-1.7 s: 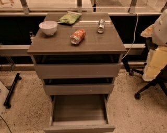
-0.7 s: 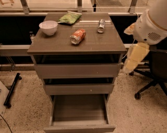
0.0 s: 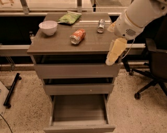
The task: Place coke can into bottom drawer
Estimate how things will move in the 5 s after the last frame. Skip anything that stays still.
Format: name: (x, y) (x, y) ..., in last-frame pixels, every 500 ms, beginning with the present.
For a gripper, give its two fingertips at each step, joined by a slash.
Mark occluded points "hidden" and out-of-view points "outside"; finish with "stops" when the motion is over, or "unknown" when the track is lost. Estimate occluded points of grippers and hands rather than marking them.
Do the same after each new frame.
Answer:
red coke can: (78, 37) (78, 37) (78, 37) (78, 37) (78, 37) (78, 37) (78, 37) (78, 36) (77, 36) (75, 35) (75, 35)
robot gripper: (109, 64)/(108, 30) (106, 63)/(106, 29) (100, 58)/(102, 25) (92, 51)/(96, 21) (88, 48)/(93, 19) (84, 47)/(93, 20) (80, 46)/(92, 23) (77, 45)/(90, 26) (73, 44)/(86, 28) (70, 44)/(81, 29) (70, 42)/(77, 32)

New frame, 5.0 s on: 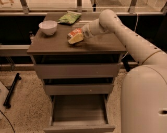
red coke can: (75, 35) (77, 33) (80, 39) (84, 53) (87, 74) (86, 82) (86, 90) (86, 97) (86, 104) (85, 105) (82, 106)
robot gripper: (70, 42)/(77, 32) (72, 42)/(78, 30) (76, 50)/(82, 34) (80, 65)/(86, 46) (82, 86)/(89, 66) (82, 93)/(89, 75) (81, 99)/(89, 83) (82, 105)/(88, 91) (82, 111)/(88, 99) (81, 111)/(87, 100) (79, 111)/(85, 101)

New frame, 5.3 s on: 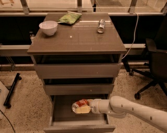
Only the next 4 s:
red coke can: (80, 106) (80, 106) (79, 105) (79, 105) (79, 105) (79, 106) (81, 108) (83, 111) (85, 115)
robot gripper: (76, 111)/(82, 101) (77, 110)/(82, 102) (76, 110)/(82, 102) (74, 110)/(81, 101) (74, 110)/(81, 102) (75, 111)/(81, 103) (77, 112)/(83, 105) (79, 115)/(85, 108) (80, 118)/(86, 113)

